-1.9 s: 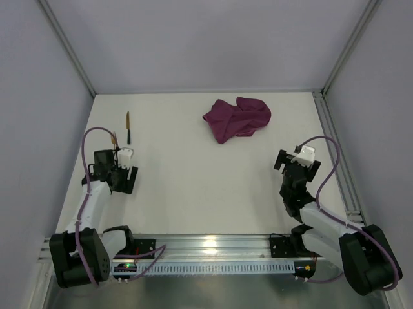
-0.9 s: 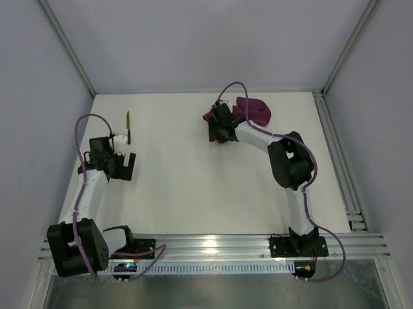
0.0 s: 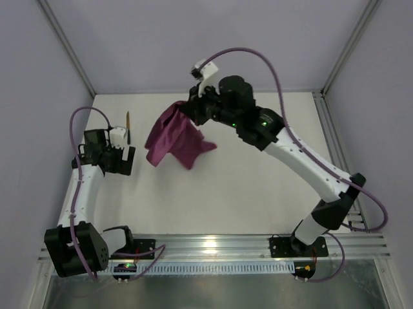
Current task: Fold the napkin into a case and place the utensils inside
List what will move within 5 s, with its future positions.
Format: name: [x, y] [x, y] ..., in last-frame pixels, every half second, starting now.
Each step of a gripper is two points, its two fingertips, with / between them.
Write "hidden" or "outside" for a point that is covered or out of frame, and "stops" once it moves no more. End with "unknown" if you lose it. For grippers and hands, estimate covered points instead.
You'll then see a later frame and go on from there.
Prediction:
maroon cloth napkin: [176, 136] [195, 184] [204, 184] [202, 182] [201, 179] [203, 177] [202, 176] [202, 174] [201, 173] [193, 153] [211, 144]
robot's left gripper: [108, 164]/[130, 169] [113, 164]/[133, 170] [142, 184]/[155, 198] [151, 188]/[159, 201] [143, 159]/[154, 170] [157, 190]/[164, 206] [159, 199]/[161, 204] [158, 196]/[159, 198] [156, 198]/[156, 198] [124, 130]/[124, 130] [105, 123]/[105, 123]
robot's right gripper: [181, 108]/[181, 108] [231, 147]/[234, 147] [243, 160]/[254, 161] [242, 187]/[253, 187] [237, 177]/[237, 177] [230, 186]/[241, 183] [227, 193]/[233, 191] [233, 189]/[233, 189] [234, 181]/[234, 181] [260, 123]/[260, 123] [283, 118]/[283, 118]

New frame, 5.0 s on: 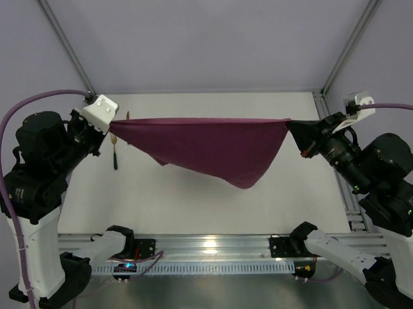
maroon cloth napkin: [212, 145] [202, 134] [203, 144] [204, 155] [205, 163] [204, 159] [205, 153] [207, 152] [208, 151] [212, 150] [214, 150]
robot's left gripper: [105, 122]/[105, 122] [121, 91]/[121, 91] [116, 53]/[116, 53] [141, 151]/[141, 151] [136, 191]/[136, 191] [142, 157]/[142, 157] [150, 137]/[150, 137] [154, 135]/[154, 135] [156, 132]/[156, 132] [154, 130]/[156, 132] [147, 122]/[155, 128]
robot's right gripper: [287, 119]/[287, 119] [268, 66]/[268, 66] [274, 35]/[274, 35] [264, 155]/[264, 155] [258, 188]/[258, 188] [259, 161]/[259, 161] [257, 140]/[257, 140] [261, 144]/[261, 144] [262, 141]/[262, 141] [265, 143]/[265, 143] [269, 133]/[275, 135]

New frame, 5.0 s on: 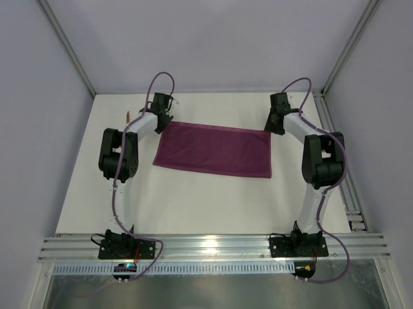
maroon cloth napkin: [214, 150] [214, 150] [214, 150] [210, 160] [204, 174] [202, 177] stops
robot's left gripper: [147, 122]/[155, 129] [145, 145]/[156, 152] [152, 159]/[159, 162] [157, 163]/[157, 163] [145, 193]/[145, 193] [136, 160]/[140, 162] [143, 156]/[147, 157] stops
robot's right gripper: [270, 131]/[276, 133] [271, 156]/[281, 158] [266, 175]/[273, 178] [267, 179]/[267, 179] [262, 195]/[262, 195] [261, 163]/[265, 164] [255, 151]/[259, 151] [254, 155]/[257, 155] [253, 154]/[254, 154] [253, 154]/[253, 154] [255, 151]/[255, 151]

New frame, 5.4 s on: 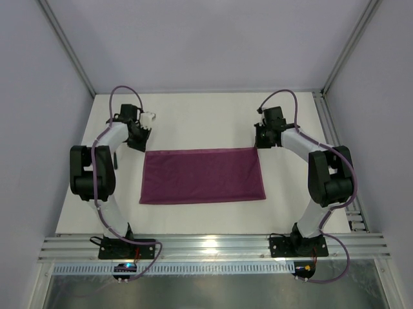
robot's left gripper: [145, 151]/[145, 151] [147, 154]/[149, 154] [147, 156]/[149, 157] [148, 155]/[148, 155] [147, 150]/[147, 150] [147, 148]/[147, 148] [148, 145]/[148, 145] [146, 144]/[151, 146] [143, 147]/[147, 149] [142, 185]/[145, 187] [143, 185]/[146, 187]
robot's right gripper: [256, 147]/[256, 147] [255, 146]/[255, 146] [255, 146]/[255, 146] [255, 146]/[255, 146] [256, 146]/[256, 146] [259, 146]/[259, 146] [258, 145]/[258, 145] [258, 146]/[263, 146] [256, 150]/[257, 150] [252, 190]/[252, 190] [256, 187]/[265, 189]

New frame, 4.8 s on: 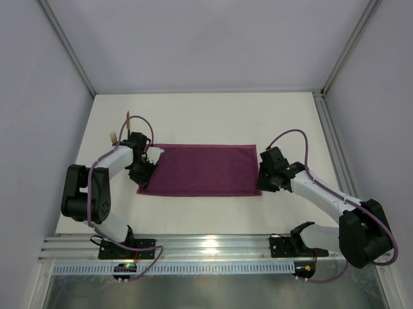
maroon cloth napkin: [201, 171] [201, 171] [201, 171] [199, 172] [188, 171] [178, 172] [176, 173] [176, 174] [176, 174] [176, 174] [183, 182]
robot's right gripper: [257, 188]/[261, 189] [256, 192]/[264, 195] [257, 194]/[258, 194] [259, 180]/[259, 180] [187, 170]/[187, 170] [157, 190]/[157, 190] [152, 189]/[152, 188] [160, 186]/[170, 180] [203, 154]/[210, 154] [201, 154]/[202, 155] [217, 172]/[217, 172]

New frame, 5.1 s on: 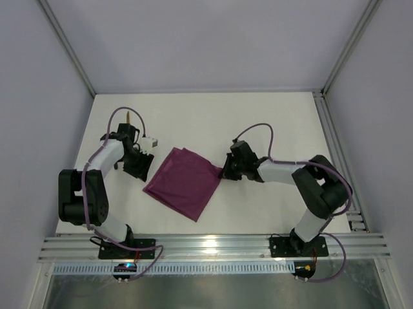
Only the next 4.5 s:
maroon cloth napkin: [184, 183] [180, 189] [180, 189] [179, 189] [176, 188] [173, 186] [169, 185] [166, 185] stops
robot's left gripper: [139, 178]/[146, 181] [143, 182]/[149, 185] [143, 187]/[147, 189] [144, 189]/[144, 189] [140, 182]/[140, 182] [132, 189]/[132, 189] [131, 189]/[131, 189] [128, 182]/[130, 182] [128, 177]/[129, 178] [128, 176]/[129, 177]
robot's right gripper: [219, 177]/[219, 177] [215, 173]/[224, 173] [190, 157]/[195, 156] [185, 158]/[188, 158] [181, 155]/[181, 155] [171, 153]/[175, 153] [165, 144]/[171, 144] [173, 150]/[179, 150] [194, 166]/[204, 165] [200, 183]/[206, 183]

